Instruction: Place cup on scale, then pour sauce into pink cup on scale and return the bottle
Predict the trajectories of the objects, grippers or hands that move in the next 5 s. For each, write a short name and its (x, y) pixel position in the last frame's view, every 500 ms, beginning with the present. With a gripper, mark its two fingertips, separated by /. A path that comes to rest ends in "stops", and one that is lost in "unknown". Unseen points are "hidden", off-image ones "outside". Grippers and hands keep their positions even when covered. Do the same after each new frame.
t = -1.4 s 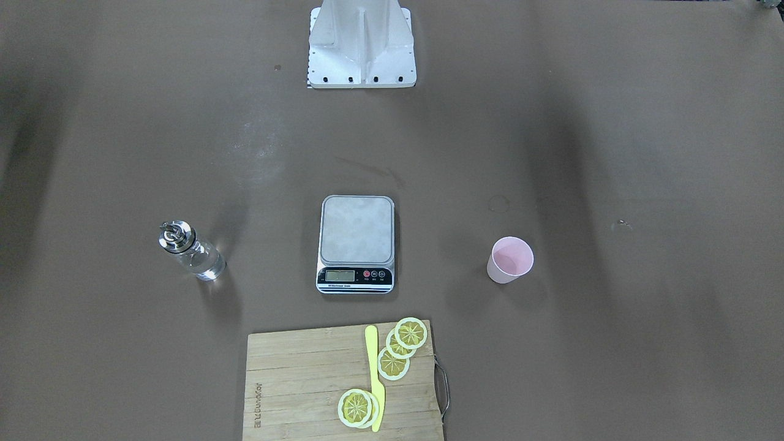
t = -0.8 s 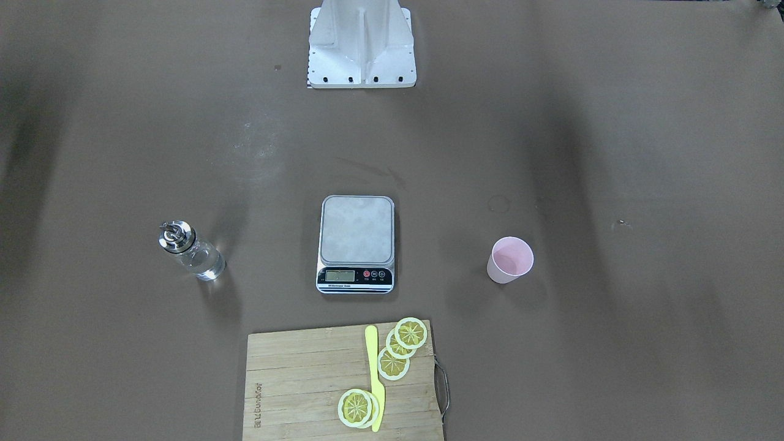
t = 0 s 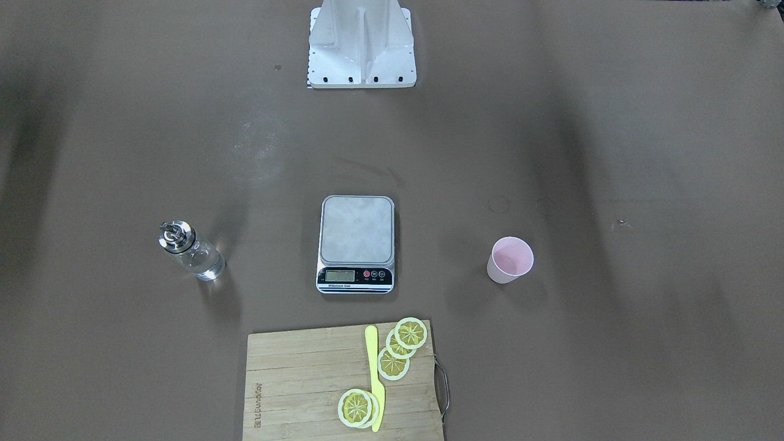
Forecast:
robot's left gripper: outside outside outside outside outside outside outside (732, 203)/(686, 204) (584, 228)/(540, 232) (554, 244)/(511, 248) (550, 254)/(513, 258)

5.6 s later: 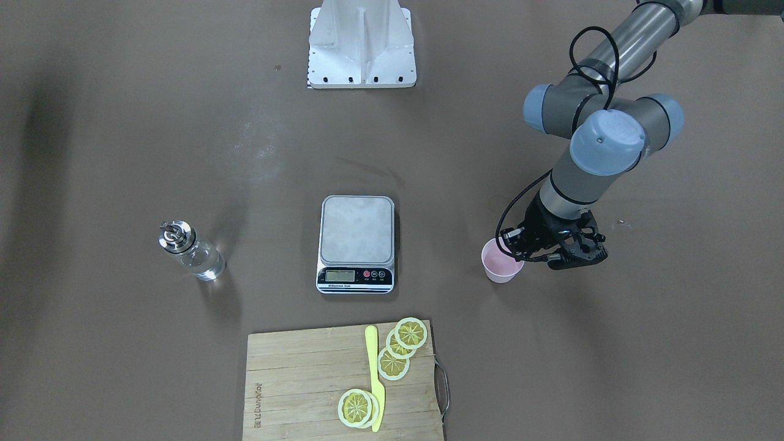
pink plastic cup: (502, 260) (470, 251) (439, 242) (381, 227) (357, 219) stops
robot's left gripper: (523, 256)/(515, 257) (518, 251)/(517, 251) (449, 233)/(448, 233) (386, 220)/(385, 220) (375, 210)/(374, 211) (376, 209)/(375, 210) (382, 206)/(368, 212) (451, 195)/(404, 210) (500, 200)/(452, 215) (507, 202)/(460, 218) (512, 205)/(465, 220)
robot's right gripper: outside outside outside (48, 168)/outside (57, 171)/outside (59, 172)/(2, 188) (67, 171)/(10, 187) (123, 164)/(65, 181) (183, 161)/(132, 179) (195, 180)/(146, 196) (205, 201)/(159, 219)

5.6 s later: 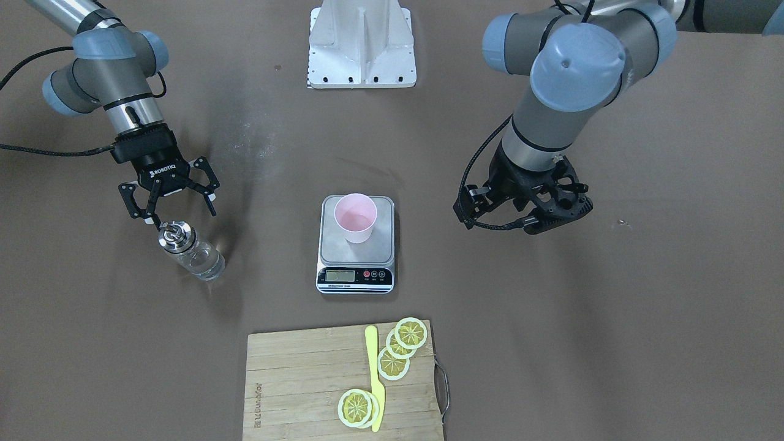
clear glass bottle with metal spout: (192, 250) (192, 250) (192, 250) (192, 250) (192, 250) (199, 247) (212, 240) (225, 234) (237, 227) (249, 219) (261, 211)
robot's left gripper: (515, 209)/(469, 224) (516, 213)/(470, 228) (516, 214)/(471, 230) (517, 217)/(471, 232) (517, 217)/(471, 233) (517, 218)/(472, 234) (528, 223)/(482, 238) (578, 235)/(530, 248) (610, 241)/(561, 253) (618, 241)/(569, 253) (621, 243)/(572, 255)
robot's right gripper: (211, 219)/(165, 236) (212, 232)/(166, 247) (212, 246)/(168, 260) (216, 250)/(173, 265) (217, 251)/(176, 266) (210, 259)/(174, 271) (222, 261)/(183, 273) (243, 245)/(207, 252) (249, 233)/(226, 234) (267, 219)/(256, 216) (266, 222)/(258, 219)

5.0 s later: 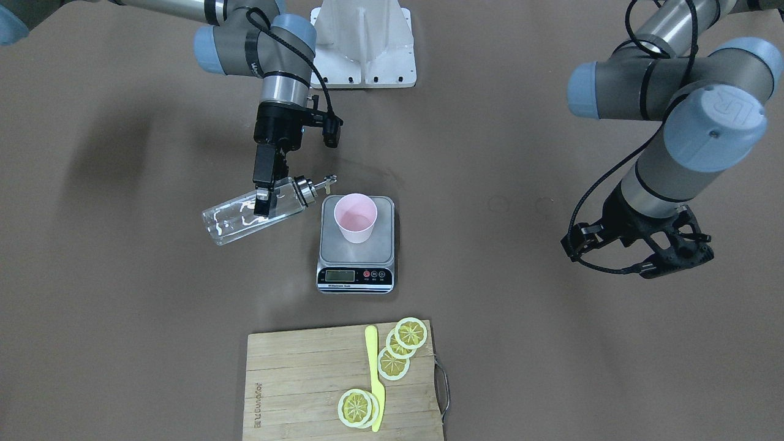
clear glass bottle with metal spout: (261, 211) (264, 226) (267, 231) (270, 231) (274, 230) (275, 232) (274, 235) (248, 230) (214, 227) (182, 242) (168, 255)
robot's left gripper: (621, 243)/(572, 256) (621, 252)/(574, 264) (622, 254)/(574, 266) stops
robot's right gripper: (266, 222)/(258, 219) (269, 239)/(261, 237) (266, 247)/(261, 245) (272, 244)/(272, 242) (271, 244)/(275, 240) (276, 247)/(269, 244) (284, 248)/(260, 248) (259, 238)/(222, 244) (219, 240)/(179, 248) (199, 253)/(161, 263) (189, 261)/(152, 270)

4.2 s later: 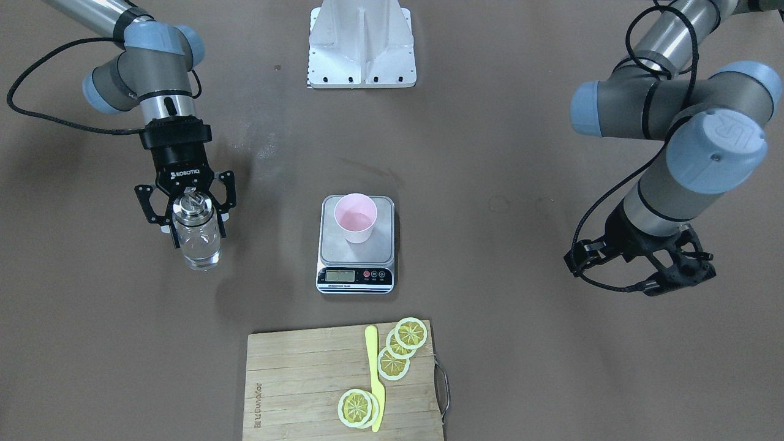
clear glass bottle with metal spout: (197, 229) (173, 250) (166, 256) stops
robot's left gripper: (622, 258)/(574, 271) (620, 259)/(572, 271) (620, 259)/(573, 271) (621, 259)/(573, 271) (621, 259)/(573, 271) (620, 259)/(573, 271) (619, 258)/(572, 271) (619, 258)/(572, 270) (618, 256)/(570, 269) (651, 258)/(599, 268) outside/(779, 248)
robot's right gripper: (211, 245)/(172, 255) (194, 256)/(156, 266) (187, 263)/(150, 272) (182, 267)/(146, 277) (187, 265)/(141, 277) (179, 257)/(129, 270) (164, 229)/(114, 244) (153, 196)/(105, 212) (83, 172)/(31, 189) outside outside

